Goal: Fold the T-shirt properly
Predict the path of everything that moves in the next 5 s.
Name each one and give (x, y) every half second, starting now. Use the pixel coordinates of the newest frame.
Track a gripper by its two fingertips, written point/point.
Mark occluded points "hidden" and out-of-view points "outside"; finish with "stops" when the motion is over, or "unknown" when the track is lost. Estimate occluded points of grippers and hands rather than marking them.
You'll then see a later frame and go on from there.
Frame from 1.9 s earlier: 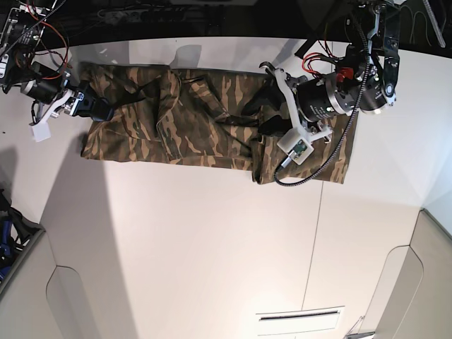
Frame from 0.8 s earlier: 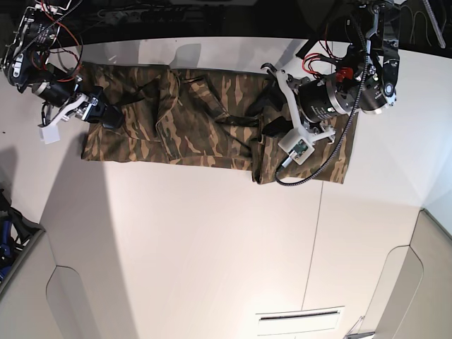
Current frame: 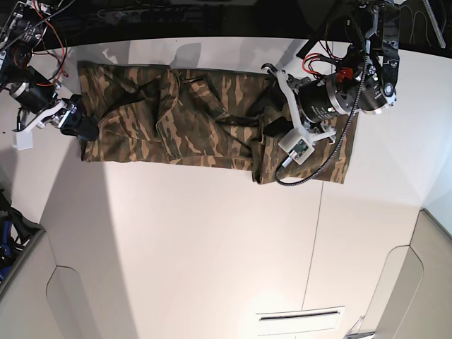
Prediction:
camouflage T-shirt: (217, 120) (217, 120) (217, 120) (218, 120) (224, 121) (224, 123) (171, 134) (158, 144) (187, 148) (195, 146) (203, 144)
robot's left gripper: (262, 130)/(244, 111) (262, 130)/(245, 111) (262, 130)/(245, 111) (262, 130)/(244, 111) (261, 130)/(244, 111) (262, 131)/(244, 112) (324, 151)/(305, 137) (278, 96)/(262, 82) (259, 100)/(242, 87) (259, 100)/(242, 88) (285, 105)/(268, 95)
robot's right gripper: (94, 136)/(79, 132) (87, 134)/(71, 129) (93, 125)/(78, 119) (105, 127)/(92, 121) (134, 128)/(119, 123) (137, 122)/(135, 122) (58, 145)/(56, 144) (49, 192)/(47, 192) (168, 194)/(166, 194) (253, 146)/(238, 161) (310, 113)/(298, 132)

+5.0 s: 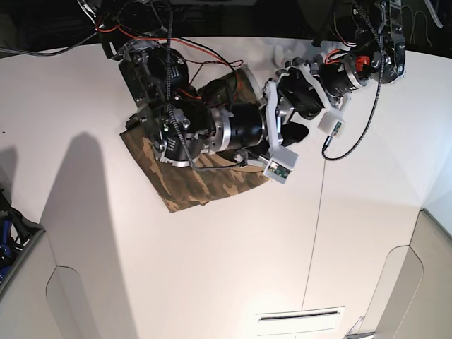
robot's left gripper: (285, 105)/(268, 95) (282, 101)/(267, 91) (251, 106)/(236, 97) (234, 122)/(217, 115) (231, 128)/(214, 121) (221, 128)/(220, 128) (225, 110)/(224, 109) (230, 87)/(229, 86) (237, 89)/(219, 76) (236, 95)/(218, 83) (204, 81)/(201, 77)
robot's right gripper: (310, 113)/(298, 132) (268, 185)/(251, 198) (129, 219)/(128, 219) (108, 191)/(108, 191) (109, 189)/(108, 189) (110, 190)/(109, 190) (110, 190)/(109, 190) (110, 191)/(109, 191) (110, 191)/(109, 191) (124, 196)/(123, 196) (190, 188)/(190, 188)

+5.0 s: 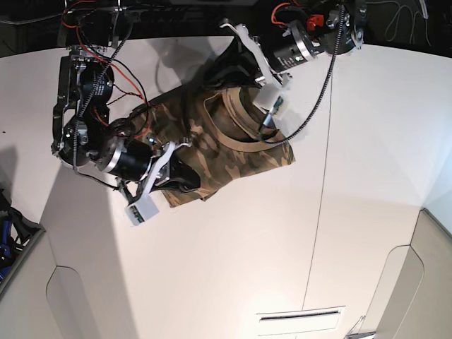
camouflage T-shirt: (206, 137) (208, 135) (210, 133) (210, 133) (216, 137) (221, 141) (228, 139) (237, 136) (241, 137) (245, 138) (249, 138)
robot's left gripper: (204, 81)/(201, 77) (209, 99)/(205, 97) (249, 106)/(245, 104) (225, 90)/(221, 87) (207, 79)/(204, 75) (238, 99)/(234, 97) (278, 130)/(275, 128) (279, 154)/(275, 153) (266, 165)/(263, 163) (288, 179)/(285, 178) (315, 163)/(311, 161)
robot's right gripper: (190, 188)/(190, 188) (196, 185)/(195, 186) (193, 211)/(193, 211) (191, 221)/(191, 221) (191, 197)/(191, 197) (189, 189)/(188, 189) (173, 167)/(173, 167) (183, 127)/(182, 127) (208, 107)/(208, 107) (212, 102)/(212, 102) (182, 110)/(182, 110)

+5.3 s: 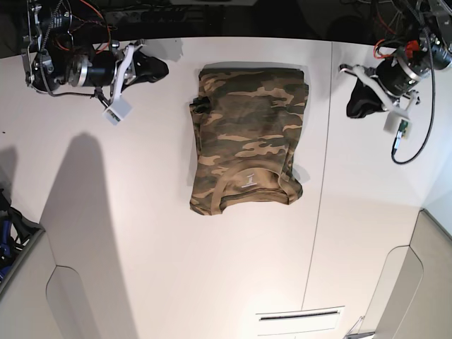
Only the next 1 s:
robot's left gripper: (345, 119)/(341, 117) (354, 8)/(350, 6) outside
robot's right gripper: (165, 76)/(165, 76) (140, 13)/(139, 13) outside

